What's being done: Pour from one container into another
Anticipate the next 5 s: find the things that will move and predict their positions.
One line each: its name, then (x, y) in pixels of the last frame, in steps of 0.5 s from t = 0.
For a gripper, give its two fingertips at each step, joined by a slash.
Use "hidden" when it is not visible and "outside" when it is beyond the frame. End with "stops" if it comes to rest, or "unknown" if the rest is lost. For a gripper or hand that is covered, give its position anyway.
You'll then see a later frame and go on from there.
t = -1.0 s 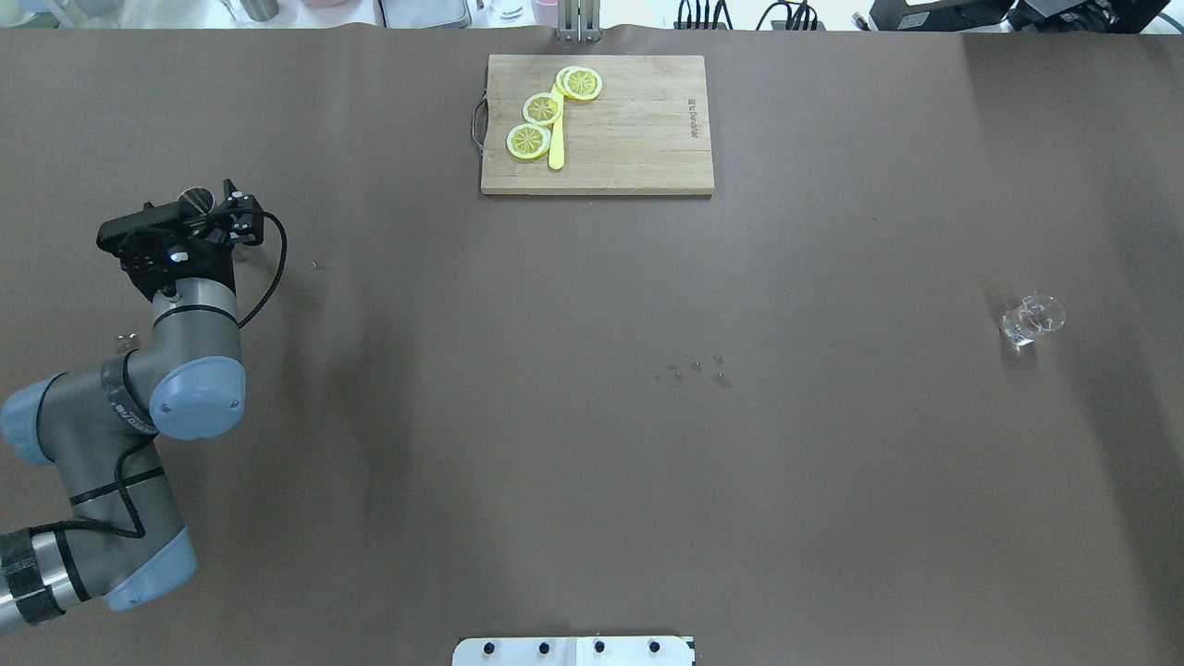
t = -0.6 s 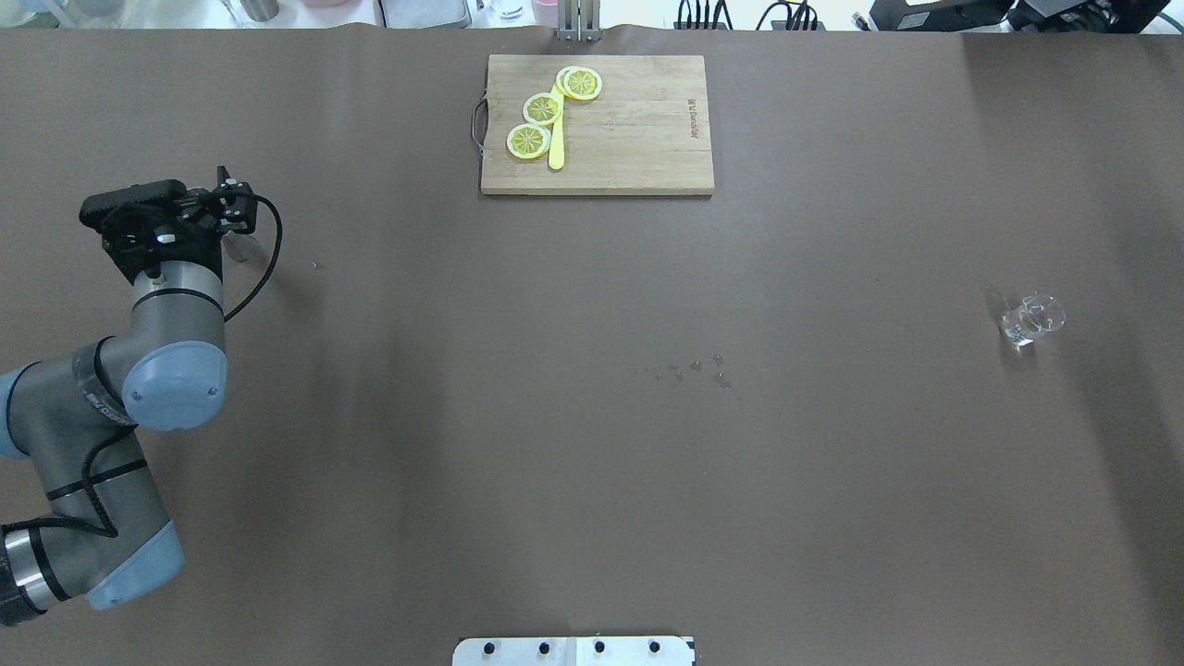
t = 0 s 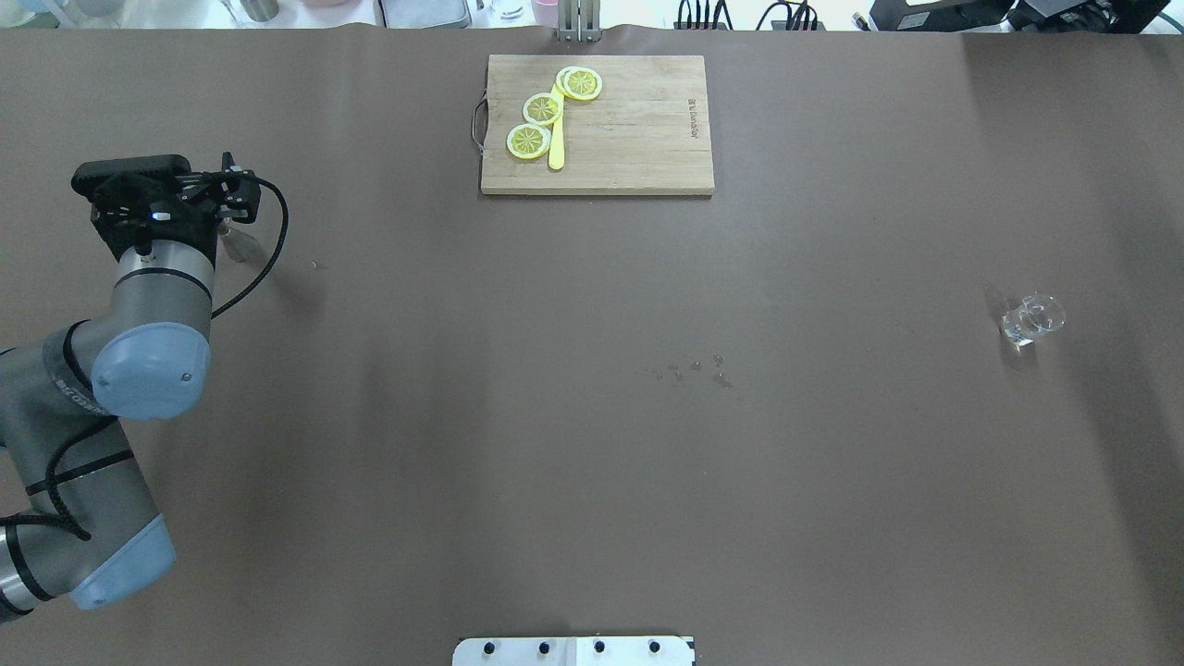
robot's left gripper: (144, 167)/(228, 160) (174, 165)/(261, 175) (232, 175)/(310, 204) (291, 180)/(357, 227) (317, 169)/(369, 228) (300, 170)/(346, 230) (254, 142)/(297, 203) (144, 122)/(193, 178) outside/(38, 185) outside outside

